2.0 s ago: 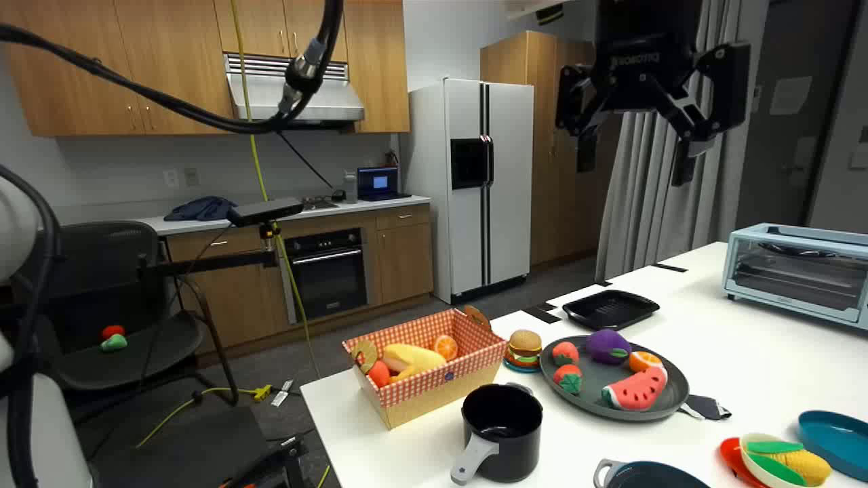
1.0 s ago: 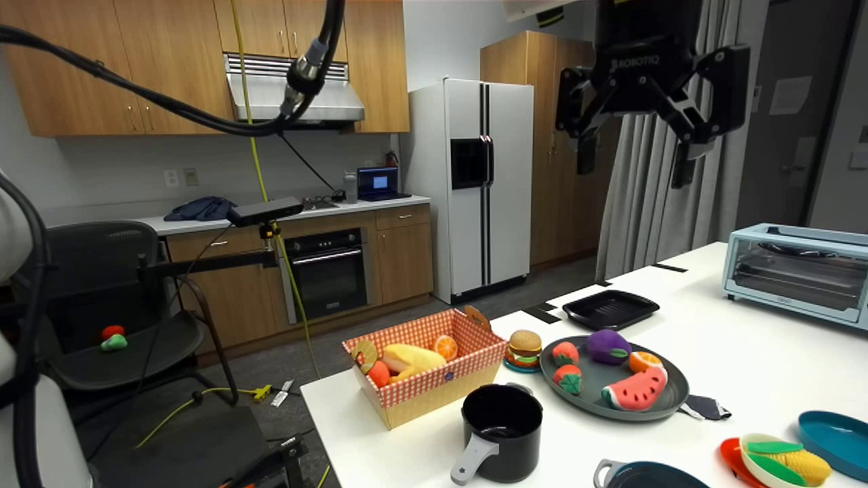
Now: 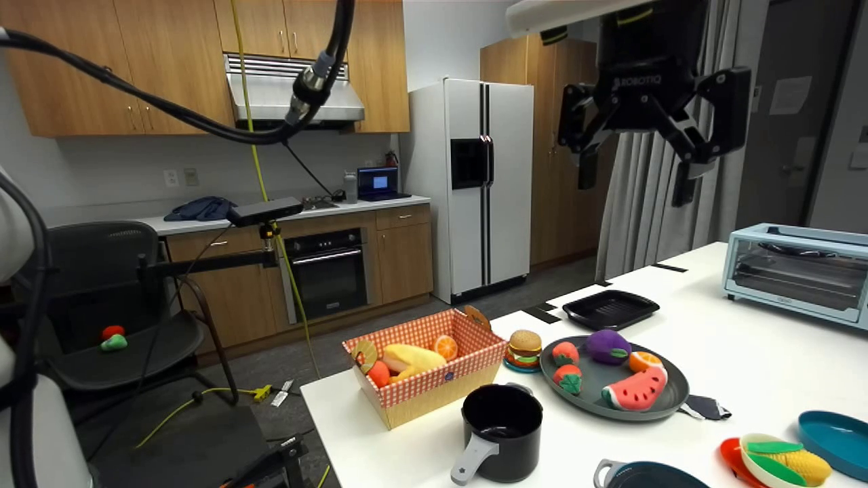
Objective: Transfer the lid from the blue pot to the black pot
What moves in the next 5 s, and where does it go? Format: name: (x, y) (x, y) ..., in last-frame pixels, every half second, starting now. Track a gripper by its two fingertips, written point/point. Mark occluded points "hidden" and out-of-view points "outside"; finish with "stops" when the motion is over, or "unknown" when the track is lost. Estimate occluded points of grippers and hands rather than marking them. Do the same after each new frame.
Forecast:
black two-finger gripper: (586, 188)/(679, 206) (614, 250)/(720, 283) (627, 318)/(745, 370) (625, 380)/(752, 448) (629, 425)/(767, 487) (615, 458)/(746, 487) (607, 475)/(729, 487) (613, 476)/(727, 487) (621, 478)/(731, 487) (630, 480)/(740, 487) (626, 487)/(727, 487)

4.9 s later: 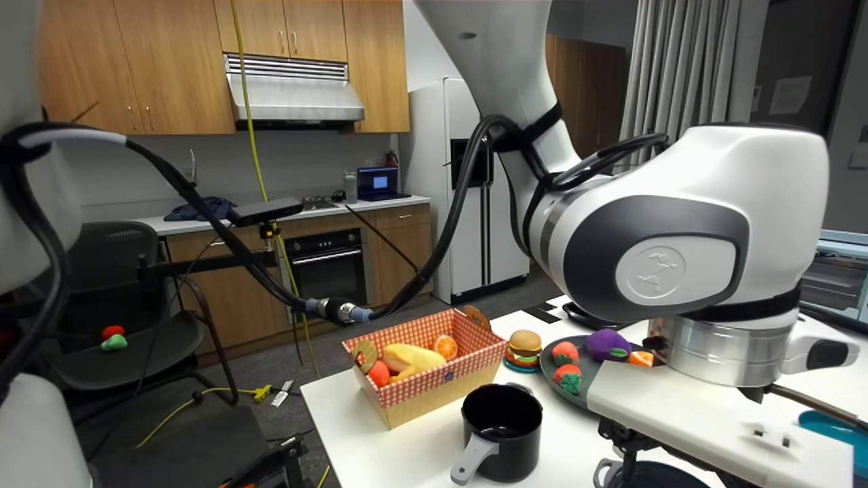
glass pot lid: (658, 487) (658, 487) (657, 476) (657, 464) (641, 449) (581, 424) (529, 407) (504, 403) (504, 405) stops
black two-finger gripper: (625, 487)/(734, 487) (633, 487)/(684, 487) (636, 478)/(672, 480) (639, 467)/(663, 471) (626, 452)/(641, 457) (568, 423)/(584, 427) (519, 403)/(534, 407) (491, 397)/(514, 403) (479, 397)/(521, 407) (468, 397)/(527, 411) (478, 383)/(548, 400)

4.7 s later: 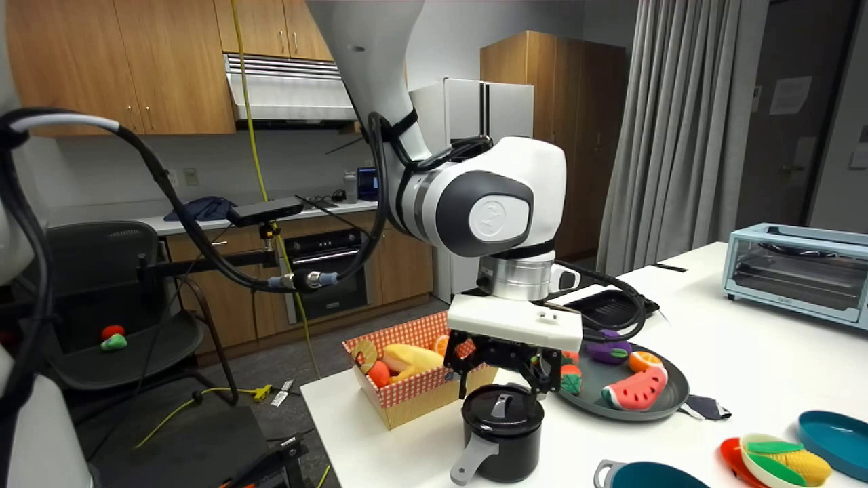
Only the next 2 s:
black two-finger gripper: (462, 397)/(530, 413) (492, 371)/(564, 389) (522, 344)/(598, 365) (549, 317)/(630, 344) (552, 307)/(634, 337)

